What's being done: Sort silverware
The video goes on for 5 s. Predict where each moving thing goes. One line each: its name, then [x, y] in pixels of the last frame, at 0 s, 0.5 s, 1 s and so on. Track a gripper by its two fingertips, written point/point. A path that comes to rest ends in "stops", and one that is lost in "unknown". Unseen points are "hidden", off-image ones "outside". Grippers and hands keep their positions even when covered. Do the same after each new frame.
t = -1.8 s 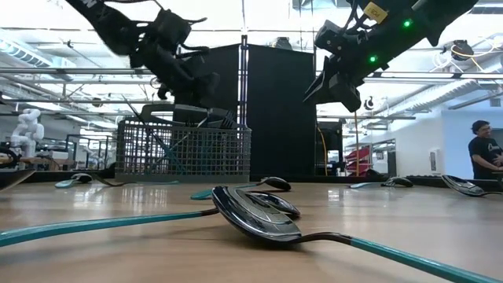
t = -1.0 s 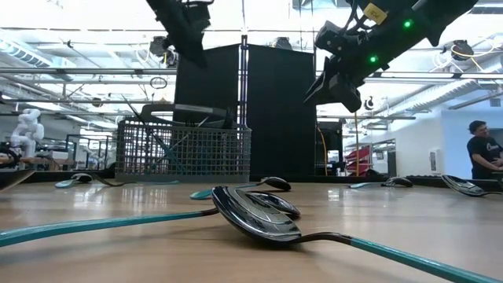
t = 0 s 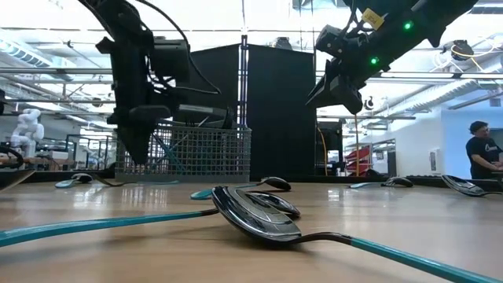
teal-handled black fork: [132, 182] [132, 182] [145, 160] [158, 137] [175, 125] [194, 115] [208, 116] [215, 133] [218, 141] stops
robot's left gripper: [139, 164]/[142, 165] [129, 186]/[131, 189] [128, 190]/[128, 190] [144, 148]/[144, 148] [190, 77]/[190, 77] [196, 85]/[196, 85] [198, 107]/[198, 107] [203, 108]/[197, 110] [209, 97]/[203, 100] [213, 88]/[207, 92] [249, 76]/[249, 74]
robot's right gripper: [308, 107]/[310, 99] [306, 110]/[308, 103] [307, 110]/[308, 103] [307, 110]/[308, 103] [307, 110]/[308, 103] [307, 111]/[308, 104] [307, 111]/[308, 104] [307, 111]/[308, 104] [307, 111]/[308, 104] [309, 113]/[310, 106] [330, 123]/[330, 113]

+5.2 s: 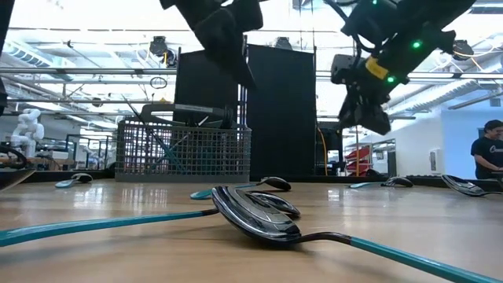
teal-handled black fork: hidden hidden hidden hidden hidden hidden hidden hidden hidden [376, 76] [340, 94]
robot's left gripper: [255, 90]/[254, 88] [281, 42]/[281, 38] [350, 56]/[351, 50] [377, 33]/[381, 26] [305, 48]/[305, 42] [294, 37]/[294, 32] [294, 38]/[294, 34] [294, 39]/[294, 34] [294, 37]/[294, 28] [305, 62]/[306, 49] [317, 90]/[320, 77]
robot's right gripper: [340, 127]/[340, 118] [370, 118]/[368, 117] [435, 126]/[431, 129] outside outside outside outside outside outside [374, 76]/[373, 76] [338, 96]/[338, 96]

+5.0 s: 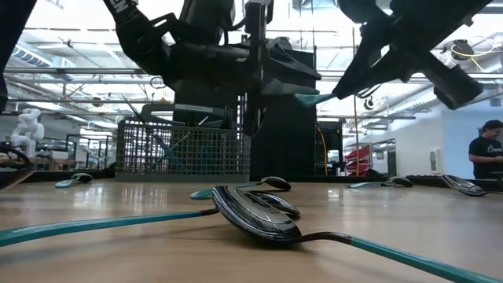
teal-handled black fork: [340, 94] [322, 97] [324, 97] [321, 97] [318, 98] [314, 99] [310, 103] [297, 91] [254, 61] [231, 60] [223, 60]
robot's left gripper: [317, 90]/[320, 77] [315, 105]/[319, 92] [315, 105]/[319, 92] [312, 110]/[316, 96] [311, 110]/[314, 95] [311, 109]/[313, 97] [312, 102]/[312, 102] [307, 92]/[307, 92] [243, 76]/[243, 76] [242, 60]/[242, 60] [224, 65]/[224, 65]
robot's right gripper: [338, 96]/[338, 96] [324, 97]/[324, 97] [325, 98]/[325, 98] [323, 96]/[323, 96] [319, 96]/[319, 96] [318, 97]/[318, 97] [317, 99]/[316, 98] [352, 60]/[339, 51] [420, 107]/[408, 106] [428, 127]/[416, 125] [411, 116]/[400, 114]

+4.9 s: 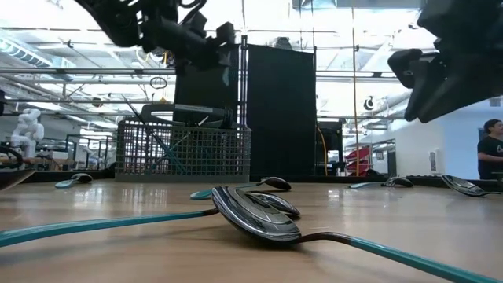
teal-handled black fork: [225, 58] [216, 68] [218, 67] [215, 81] [213, 99] [212, 110] [212, 128] [212, 147] stops
robot's left gripper: [230, 63]/[230, 63] [218, 72]/[218, 72] [221, 72]/[221, 72] [215, 85]/[215, 85] [215, 104]/[215, 104] [214, 106]/[216, 106] [213, 100]/[216, 99] [237, 60]/[240, 58] [255, 22]/[257, 19] [259, 23]/[261, 20] outside
robot's right gripper: [418, 119]/[407, 117] [398, 116]/[389, 113] [380, 107]/[373, 105] [379, 106]/[372, 105] [379, 106]/[372, 104] [380, 107]/[372, 105] [380, 107]/[373, 105] [381, 108]/[374, 106] [393, 117]/[387, 118] [417, 131]/[411, 133] [439, 128]/[434, 133]

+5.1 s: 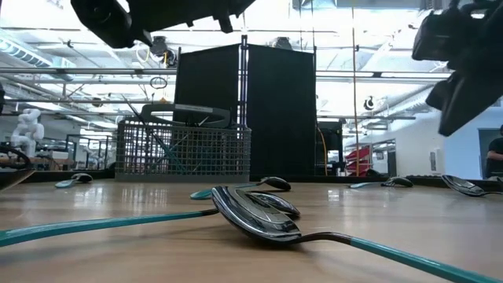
teal-handled black fork: hidden hidden hidden hidden [501, 186] [492, 175] [444, 100] [400, 63] [372, 56] [356, 53] [352, 55]
robot's left gripper: outside [279, 1]/outside [321, 31]/[325, 26] [331, 53]/[336, 49] [334, 48]/[338, 43] [334, 48]/[338, 43] [335, 46]/[339, 40] [342, 33]/[347, 25] [346, 38]/[351, 27] [348, 31]/[352, 19] [347, 32]/[351, 20]
robot's right gripper: [450, 126]/[443, 131] outside outside outside outside outside [439, 101]/[439, 101] [382, 43]/[382, 43] [361, 46]/[361, 46] [343, 50]/[343, 50] [340, 41]/[340, 41]

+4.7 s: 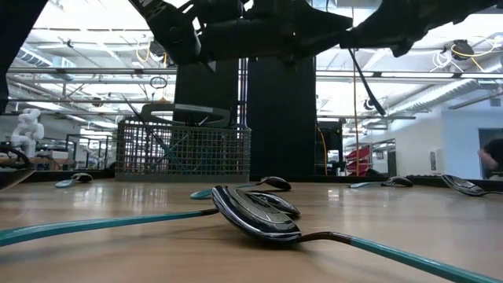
teal-handled black fork: [351, 53] [353, 56] [354, 58] [333, 60] [262, 69] [215, 91] [219, 109] [222, 126] [225, 140] stops
robot's left gripper: [347, 31]/[352, 19] [347, 32]/[351, 20] [347, 30]/[350, 24] [345, 38]/[347, 32] [257, 44]/[261, 43] [219, 80]/[222, 79] [213, 111]/[222, 109] [218, 78]/[228, 74] [262, 23]/[268, 12] outside [309, 6]/outside
robot's right gripper: [341, 44]/[341, 44] [343, 50]/[343, 50] [344, 51]/[344, 51] [346, 44]/[347, 48] [374, 74]/[370, 82] [379, 91]/[374, 96] [379, 91]/[374, 96] [370, 87]/[370, 91] [357, 111]/[366, 116] [367, 134]/[375, 137] [359, 137]/[360, 135]

